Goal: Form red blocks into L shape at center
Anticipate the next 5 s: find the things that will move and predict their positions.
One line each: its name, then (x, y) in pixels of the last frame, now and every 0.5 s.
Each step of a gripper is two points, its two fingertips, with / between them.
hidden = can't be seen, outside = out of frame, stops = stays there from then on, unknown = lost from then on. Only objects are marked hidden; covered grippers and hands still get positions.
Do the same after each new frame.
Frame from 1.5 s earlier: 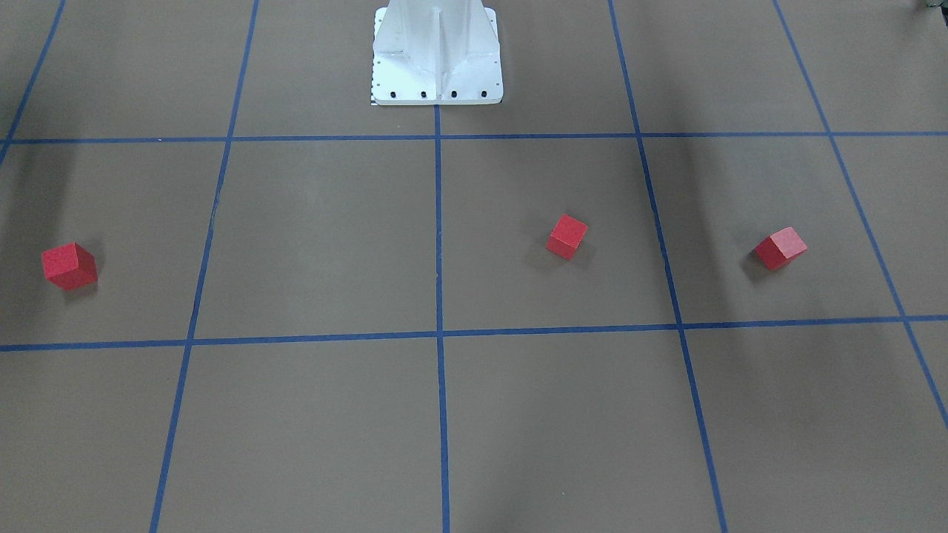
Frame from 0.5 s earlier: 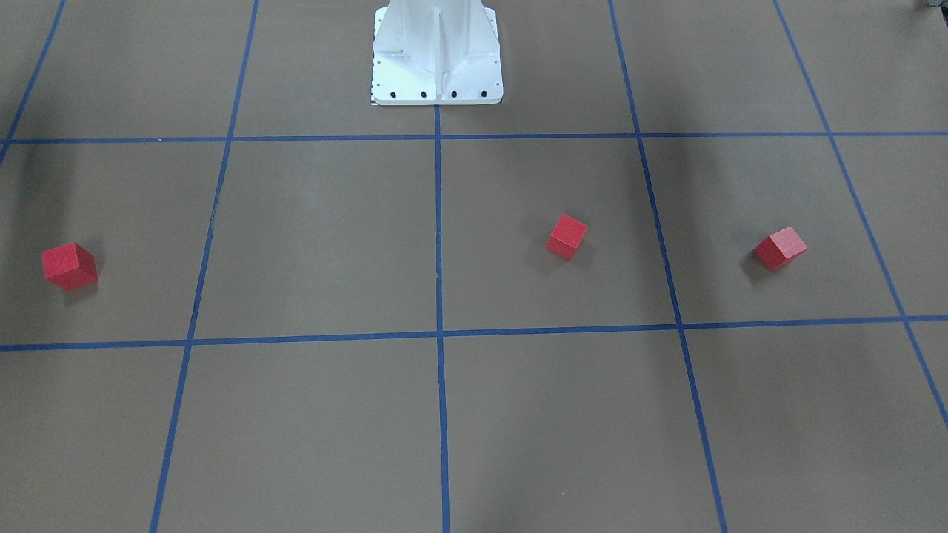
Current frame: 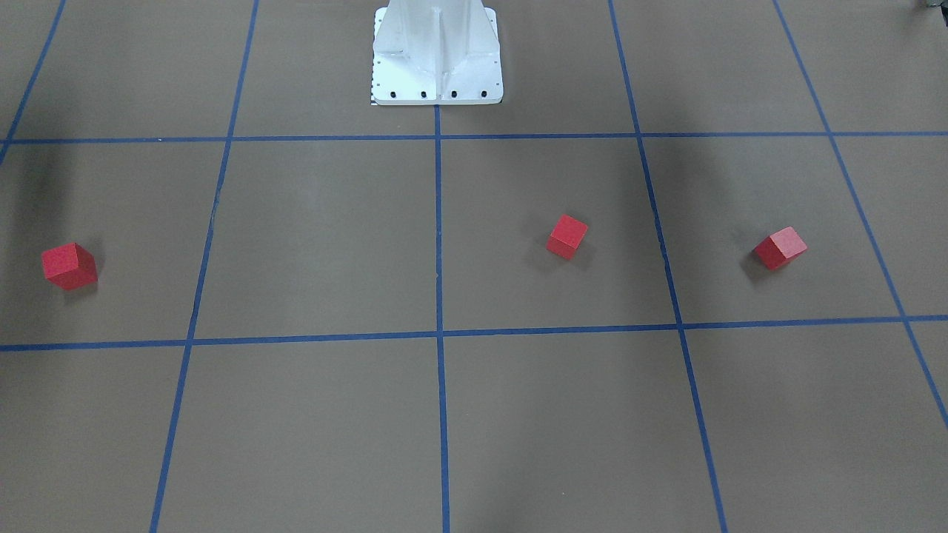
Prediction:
red block: (70, 266) (70, 266) (70, 266) (70, 266) (70, 266) (70, 266) (70, 270) (141, 267) (237, 256) (337, 239) (437, 221)
robot's right gripper: outside outside outside (62, 253)/outside (76, 248)/(14, 265) (89, 256)/(31, 274) (89, 267)/(52, 280) (127, 266)/(94, 276) (292, 252)/(260, 257) (419, 223)/(388, 224) (457, 225)/(428, 224)

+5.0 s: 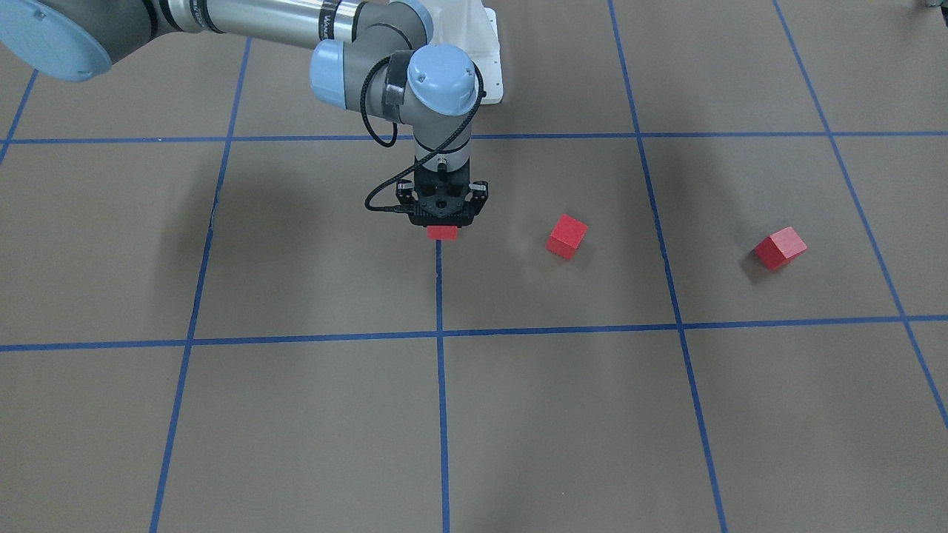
robot's left gripper: outside outside outside outside outside outside outside (880, 277)/(817, 241) (735, 272)/(684, 235) (650, 257)/(605, 226) (595, 237)/(552, 210)
robot's right gripper: (457, 225)/(428, 224) (456, 224)/(428, 223) (455, 225)/(426, 224) (457, 226)/(428, 226) (462, 225)/(423, 225) (462, 237)/(409, 236) (342, 285)/(275, 285) (74, 317)/outside outside outside outside

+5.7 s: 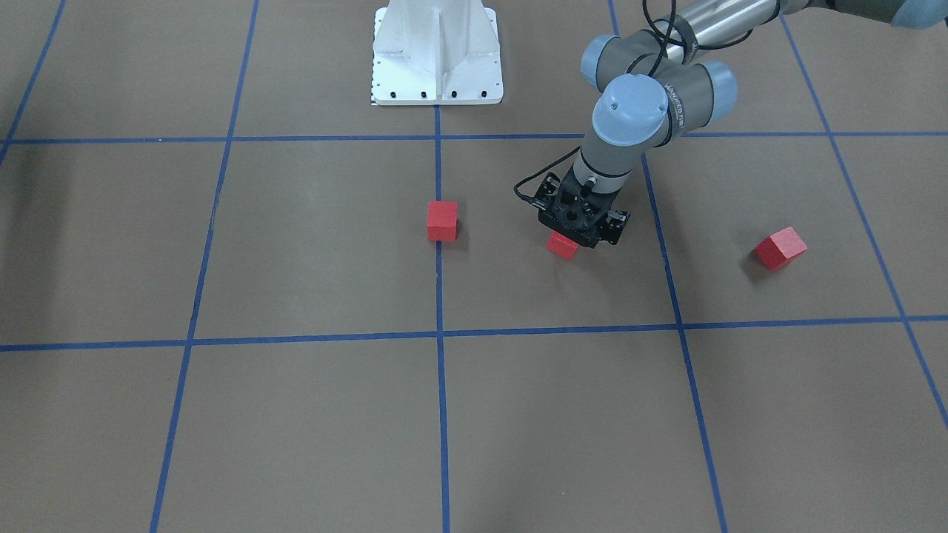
red block: (567, 237) (566, 237) (564, 237) (543, 242) (508, 250) (474, 258) (452, 258) (434, 259) stops
robot's left gripper: (591, 243)/(549, 218) (587, 243)/(545, 219) (579, 241)/(550, 225) (575, 239)/(549, 225) (554, 239)/(527, 226) (492, 256)/(461, 248) (460, 267)/(429, 261) (450, 256)/(420, 252) stops

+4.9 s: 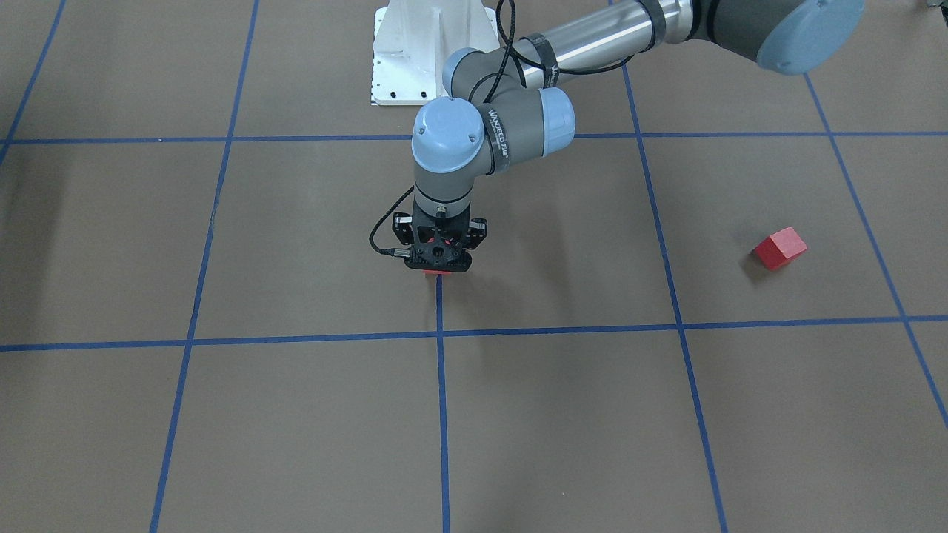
robot's left gripper: (453, 251)/(424, 249) (456, 250)/(427, 247) (458, 246)/(429, 244) (456, 239)/(427, 237) (456, 239)/(427, 236) (456, 239)/(427, 236) (456, 237)/(426, 235) (458, 237)/(424, 234) (466, 236)/(415, 230) (546, 237)/(496, 219) (728, 251)/(682, 219)

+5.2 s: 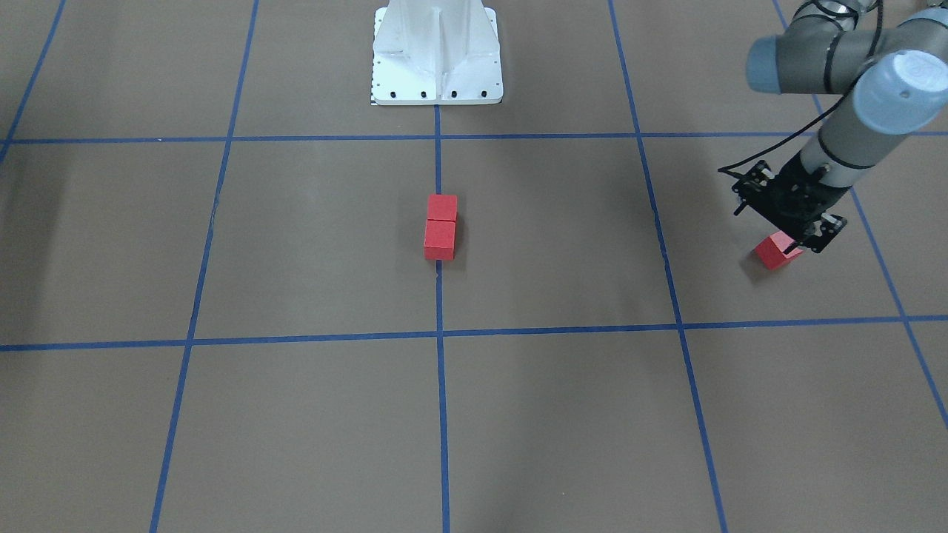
red block: (781, 249) (781, 249) (781, 249) (781, 249) (781, 249) (781, 249) (761, 257) (725, 272) (708, 292) (663, 289) (594, 270)
robot's left gripper: (775, 251)/(730, 215) (822, 251)/(783, 213) (822, 261)/(783, 224) (811, 260)/(774, 224) (805, 261)/(770, 226) (799, 260)/(770, 230) (766, 258)/(748, 235) (742, 278)/(724, 253) (729, 311)/(706, 284) (662, 305)/(649, 279) (603, 289)/(594, 261)

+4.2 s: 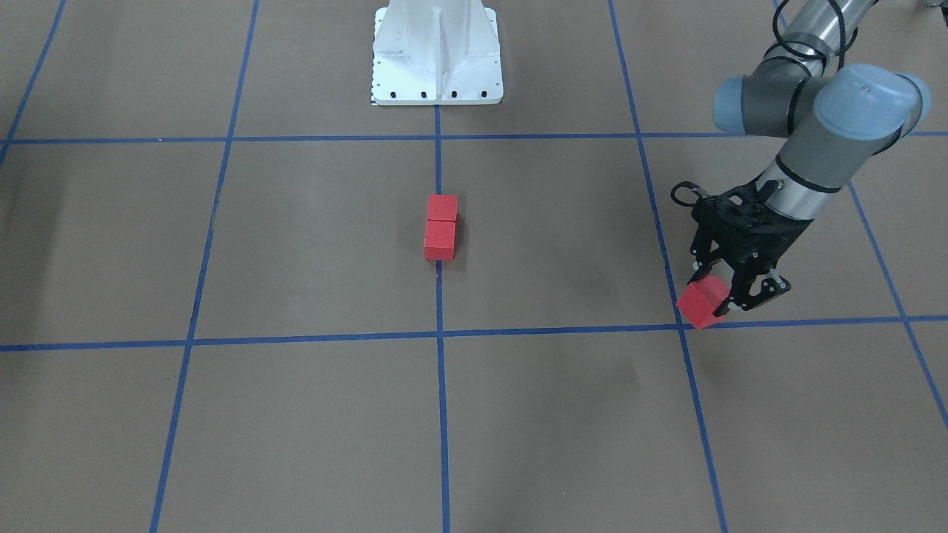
red block: (704, 301) (635, 281) (566, 262) (498, 243) (487, 241) (477, 240) stops
robot's left gripper: (719, 313)/(696, 287) (645, 302)/(634, 276) (560, 273)/(555, 245) (494, 252)/(495, 226) (477, 248)/(479, 223) (473, 248)/(475, 222) stops

